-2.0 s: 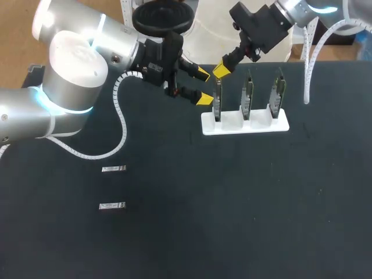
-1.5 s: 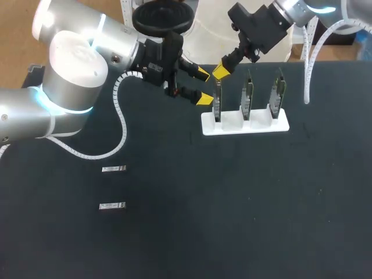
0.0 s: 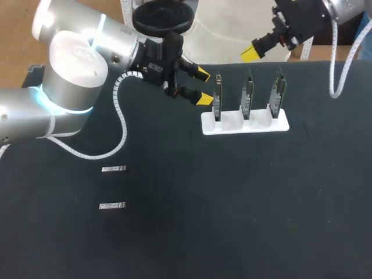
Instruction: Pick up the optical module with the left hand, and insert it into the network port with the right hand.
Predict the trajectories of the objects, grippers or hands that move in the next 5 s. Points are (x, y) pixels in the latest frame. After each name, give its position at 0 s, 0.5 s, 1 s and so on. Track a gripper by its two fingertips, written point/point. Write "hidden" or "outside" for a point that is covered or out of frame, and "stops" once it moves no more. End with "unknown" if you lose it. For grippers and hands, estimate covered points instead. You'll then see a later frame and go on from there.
robot's left gripper: (208, 79)/(211, 100) (208, 79)/(211, 100) (208, 79)/(211, 100) (208, 79)/(211, 100) (208, 79)/(211, 100) (199, 67)/(202, 90) (158, 81)/(159, 108) (109, 119)/(108, 149) (105, 141)/(101, 171) (107, 150)/(104, 180) (110, 153)/(108, 183)
robot's right gripper: (243, 58)/(243, 58) (262, 63)/(262, 63) (265, 68)/(265, 68) (262, 71)/(262, 71) (262, 72)/(261, 68) (264, 78)/(259, 62) stops

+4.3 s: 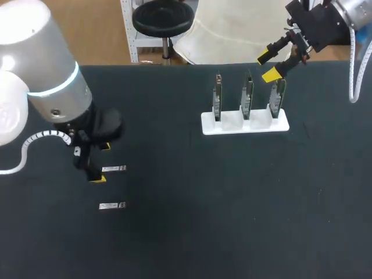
silver optical module: (114, 169) (114, 169) (114, 169) (114, 169) (114, 169) (114, 169) (115, 172) (118, 159) (120, 104) (149, 41) (196, 17)
robot's left gripper: (105, 149)/(101, 179) (108, 153)/(105, 183) (110, 154)/(108, 183) (108, 157)/(108, 185) (108, 161)/(108, 189) (108, 163)/(108, 190) (109, 170)/(109, 182) (112, 167)/(112, 171) (113, 111)/(114, 115) (140, 38)/(143, 41) (194, 21)/(196, 24)

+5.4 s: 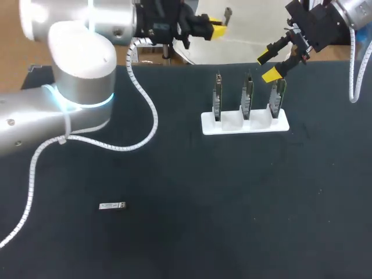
silver optical module: (226, 20) (243, 33) (249, 42) (254, 50) (256, 53) (258, 54) stops
robot's left gripper: (222, 26)/(223, 29) (240, 39)/(241, 42) (246, 49)/(247, 52) (251, 56)/(252, 60) (255, 60)/(256, 63) stops
robot's right gripper: (264, 78)/(259, 62) (264, 78)/(259, 62) (264, 78)/(259, 62) (264, 78)/(259, 62) (264, 78)/(259, 62) (264, 78)/(259, 62) (264, 78)/(259, 62) (264, 78)/(259, 62) (264, 78)/(259, 62) (269, 59)/(262, 40) (265, 57)/(256, 38)

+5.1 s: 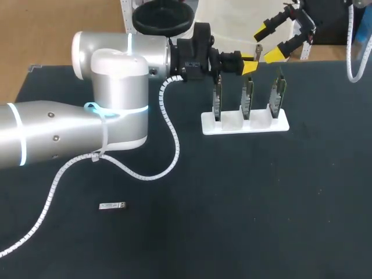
robot's left gripper: (254, 61)/(255, 64) (254, 61)/(255, 64) (254, 61)/(255, 64) (254, 61)/(255, 64) (254, 59)/(256, 67) (248, 52)/(255, 74) (235, 51)/(243, 74) (236, 56)/(242, 79) (236, 60)/(243, 84) (239, 64)/(244, 89) (239, 67)/(244, 92)
robot's right gripper: (265, 59)/(255, 40) (261, 59)/(251, 40) (261, 58)/(252, 40) (256, 51)/(254, 48) (255, 52)/(253, 49) (255, 52)/(254, 49) stops

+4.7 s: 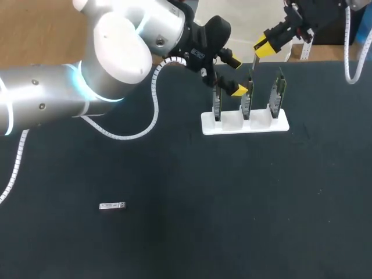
silver optical module: (256, 59) (257, 59) (257, 59) (257, 59) (253, 59) (250, 60) (249, 63) (250, 68) stops
robot's right gripper: (257, 53)/(255, 50) (257, 53)/(256, 50) (257, 54)/(256, 51) (257, 54)/(256, 50) (255, 58)/(254, 55) (249, 56)/(248, 53) (249, 58)/(248, 55) (250, 62)/(249, 59) stops

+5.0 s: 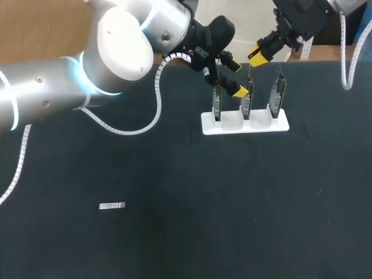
silver optical module: (251, 69) (251, 69) (250, 70) (250, 71) (249, 72) (250, 72) (250, 73) (250, 73) (250, 73) (250, 75) (250, 78)
robot's right gripper: (251, 63)/(250, 60) (252, 63)/(251, 59) (250, 63)/(249, 60) (250, 63)/(249, 59) (250, 66)/(249, 62) (251, 68)/(249, 59) (263, 69)/(255, 51) (260, 61)/(256, 51) (251, 56)/(251, 55) (248, 57)/(248, 57) (248, 63)/(248, 63)

